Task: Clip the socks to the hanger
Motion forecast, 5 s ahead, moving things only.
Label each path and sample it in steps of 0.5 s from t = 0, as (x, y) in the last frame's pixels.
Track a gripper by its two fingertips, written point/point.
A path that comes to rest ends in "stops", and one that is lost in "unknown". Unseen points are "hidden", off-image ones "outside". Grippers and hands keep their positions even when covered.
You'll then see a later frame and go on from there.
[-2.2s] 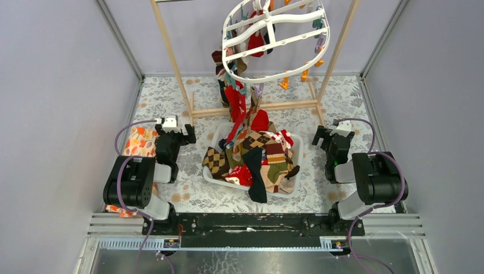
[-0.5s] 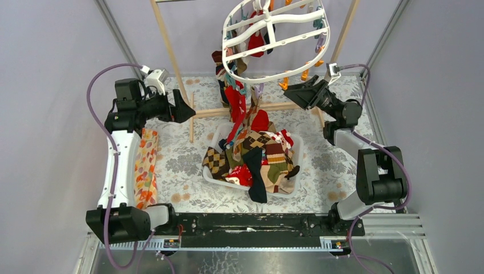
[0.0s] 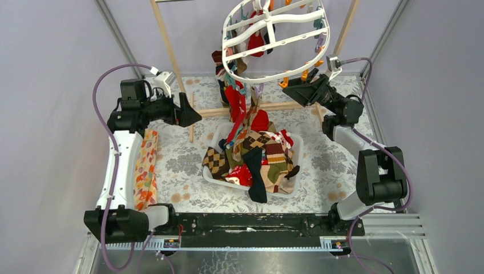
white round clip hanger: (276, 39) (275, 38) (271, 37) (266, 38) (261, 39) stops
robot's left gripper: (187, 112)/(201, 117) (187, 112)/(202, 117) (185, 107)/(201, 113) (196, 94)/(212, 102) (219, 89)/(233, 97) (221, 87)/(233, 91) (223, 84)/(233, 85) (230, 82)/(231, 82) (229, 78)/(230, 78) (223, 79)/(224, 79) (222, 81)/(223, 81)
robot's right gripper: (283, 89)/(281, 83) (282, 89)/(282, 87) (270, 91)/(270, 89) (245, 93)/(247, 92) (227, 94)/(229, 92) (226, 94)/(228, 93) (225, 94)/(228, 93) (223, 96)/(230, 92) (243, 116)/(264, 107) (248, 145)/(263, 135) (249, 163)/(258, 157)

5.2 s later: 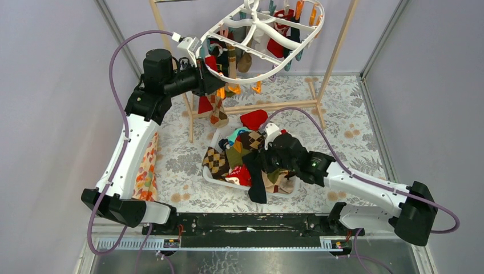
dark navy sock: (256, 176) (252, 171) (250, 168) (250, 167) (250, 167) (249, 166) (248, 163) (248, 161) (254, 163) stops
robot's right gripper: (255, 162)/(255, 162) (250, 148)/(250, 148) (263, 150)/(274, 146) (238, 153)/(254, 141) (228, 164)/(239, 150) (235, 157)/(239, 151) (238, 151)/(238, 151) (246, 137)/(246, 137) (243, 137)/(243, 137) (262, 151)/(263, 150) (252, 148)/(263, 145)

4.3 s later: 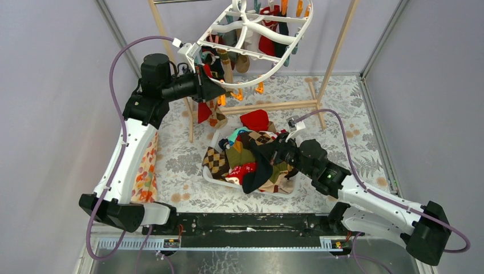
dark navy sock: (258, 164) (257, 165) (256, 165) (256, 166) (254, 162) (249, 159) (239, 155) (237, 143) (236, 136) (235, 132) (234, 129)
robot's right gripper: (257, 146)/(257, 146) (257, 149)/(266, 148) (249, 148)/(261, 143) (242, 156)/(256, 147) (249, 147)/(249, 147) (240, 144)/(240, 144) (236, 137)/(236, 137) (233, 121)/(233, 121) (231, 114)/(231, 114) (230, 111)/(230, 111) (230, 108)/(230, 108)

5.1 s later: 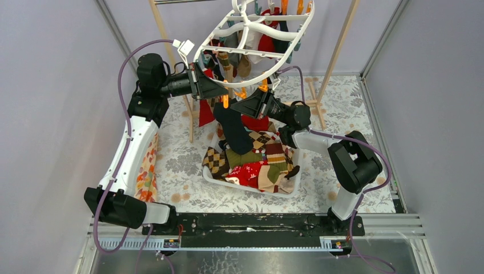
dark navy sock: (234, 128) (234, 127) (233, 124) (234, 122) (233, 120) (232, 118) (226, 115) (223, 113) (220, 111) (218, 110) (215, 109)
robot's left gripper: (228, 90)/(228, 90) (228, 90)/(228, 90) (227, 90)/(230, 90) (218, 93)/(227, 97) (219, 105)/(223, 106) (219, 104)/(220, 104) (217, 101)/(217, 101) (211, 98)/(211, 98) stops
robot's right gripper: (230, 105)/(230, 105) (231, 103)/(231, 103) (231, 101)/(231, 101) (232, 100)/(230, 100) (239, 107)/(234, 104) (240, 102)/(239, 96) (239, 102)/(238, 96) (240, 101)/(241, 95) (238, 92)/(237, 88) (235, 89)/(233, 85) (235, 91)/(234, 90)

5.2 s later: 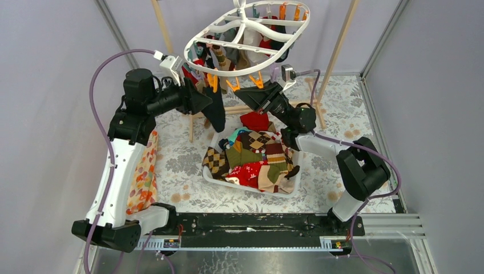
dark navy sock: (214, 108) (205, 110) (203, 103) (199, 109) (201, 101) (197, 108) (196, 107) stops
robot's left gripper: (204, 96)/(212, 99) (196, 92)/(210, 97) (203, 87)/(215, 87) (208, 83)/(216, 83) (208, 85)/(215, 84) (209, 83)/(210, 83) stops
robot's right gripper: (235, 91)/(234, 90) (218, 95)/(219, 93) (212, 94)/(214, 92) (208, 95)/(210, 93) (209, 95)/(210, 94) (206, 96)/(210, 92) (224, 126)/(242, 112) (243, 156)/(260, 141) (245, 177)/(249, 159) (243, 174)/(244, 165) (243, 162)/(243, 162)

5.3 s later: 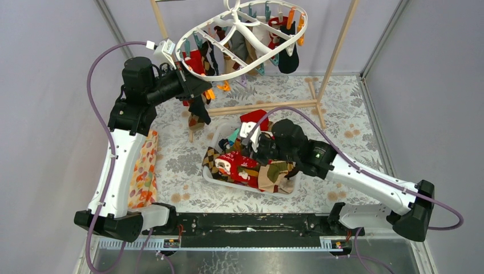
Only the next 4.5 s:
red Christmas sock with snowflakes: (235, 164) (251, 157) (247, 159) (244, 161) (244, 161) (244, 161) (230, 164) (232, 175) (245, 177) (248, 174)
robot's right gripper: (241, 153)/(241, 153) (257, 147)/(259, 145) (257, 155)/(263, 133) (254, 170)/(246, 151) (251, 168)/(241, 154) (242, 161)/(241, 160) (224, 147)/(224, 147) (226, 171)/(226, 171) (248, 159)/(250, 158) (249, 155)/(258, 150)

